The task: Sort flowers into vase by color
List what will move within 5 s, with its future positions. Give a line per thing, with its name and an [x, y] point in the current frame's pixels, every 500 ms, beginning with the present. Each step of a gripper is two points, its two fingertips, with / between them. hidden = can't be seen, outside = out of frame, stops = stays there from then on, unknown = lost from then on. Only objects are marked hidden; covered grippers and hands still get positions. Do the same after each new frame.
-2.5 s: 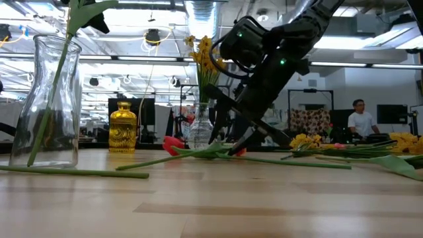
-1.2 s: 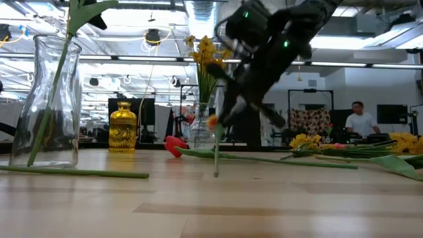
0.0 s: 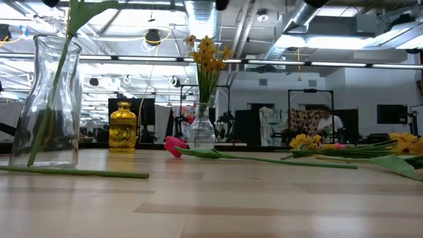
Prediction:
pink-orange tulip: [120, 8] [94, 19] [87, 23] [81, 28] [70, 43] [68, 61] [62, 77] stops
robot's left gripper: outside outside outside outside outside outside outside outside [38, 10]/outside [17, 10]/[41, 1] outside
robot's right gripper: outside outside outside outside outside outside outside outside/[126, 5] [146, 3]/[155, 21] [181, 52]/[187, 62] [199, 73]/[202, 77]

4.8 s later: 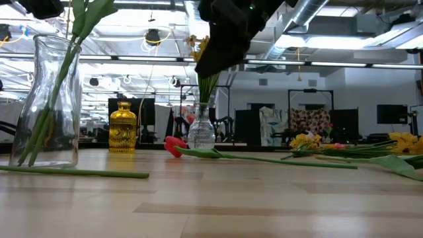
robot's left gripper: outside/[16, 4] outside outside outside outside outside outside/[0, 57] outside outside outside outside
robot's right gripper: [198, 72]/[202, 77] [201, 76]/[203, 79] [211, 87]/[211, 89] [214, 93]/[214, 94] stops

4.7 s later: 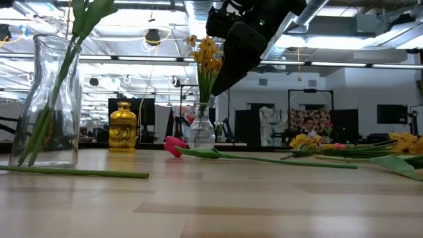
pink-orange tulip: [62, 77] [62, 77] [62, 77] [63, 77] [70, 77] [72, 77] [73, 77] [73, 77] [77, 77] [84, 77] [91, 77]
large clear glass vase: [49, 104] [49, 104] [49, 104] [50, 104] [59, 105] [61, 105] [61, 105] [62, 105] [65, 106] [72, 106] [79, 107]
leafy green-stemmed tulip: [62, 75] [62, 75] [62, 75] [63, 75] [70, 75] [72, 75] [73, 75] [73, 75] [77, 75] [83, 75] [89, 75]

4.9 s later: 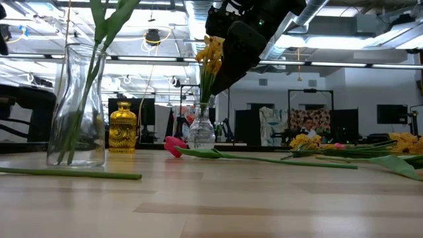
red tulip: [65, 173] [64, 174] hidden hidden [4, 64] [32, 49] [57, 34] [69, 28] [78, 34] [80, 39] [85, 34]
robot's left gripper: outside outside outside outside outside [13, 54]/[13, 54] [59, 34]/[59, 34] [87, 21]/[87, 21] [96, 6]/[96, 6] outside outside

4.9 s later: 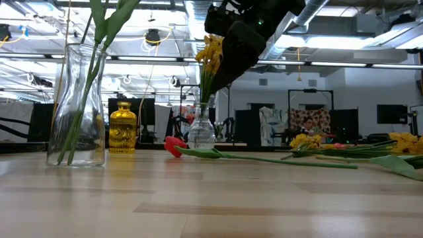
red tulip: [85, 34] [85, 33] [102, 28] [116, 32] [127, 40] [133, 47] [133, 54] [133, 63] [131, 76] [133, 83] [133, 85]
robot's left gripper: outside outside outside outside outside [139, 16]/[139, 16] [139, 34]/[139, 34] [137, 54]/[137, 54] [134, 68]/[135, 68] [133, 68]/[136, 66] [130, 63]/[135, 61]
robot's right gripper: [211, 91]/[211, 92] [203, 85]/[203, 86] [195, 78]/[195, 79] [195, 78]/[196, 79] [195, 77]/[196, 80] [195, 77]/[196, 80] [195, 77]/[196, 80] [195, 77]/[196, 79] [195, 77]/[196, 79] [194, 77]/[197, 80] [198, 76]/[200, 80]

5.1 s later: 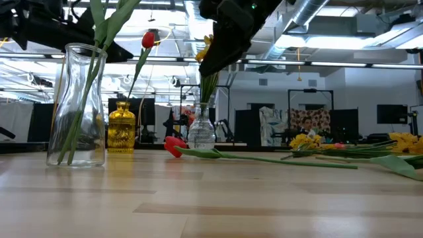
red tulip: [243, 156] [243, 156] [243, 156] [242, 156] [240, 155] [233, 134] [226, 93] [208, 54] [172, 23] [149, 18] [139, 39]
robot's left gripper: [127, 58]/[132, 56] [119, 50]/[124, 47] [119, 53]/[124, 50] [119, 54]/[124, 51] [119, 54]/[124, 51] [118, 46]/[123, 43] [117, 36]/[121, 32] [109, 25]/[113, 20] [107, 25]/[110, 20] stops
robot's right gripper: [201, 72]/[203, 76] [203, 102]/[209, 106] [204, 138]/[211, 138] [207, 160]/[213, 157] [212, 158]/[213, 157] [205, 136]/[205, 136] [199, 87]/[199, 87] [188, 52]/[189, 52] outside/[157, 0] outside outside

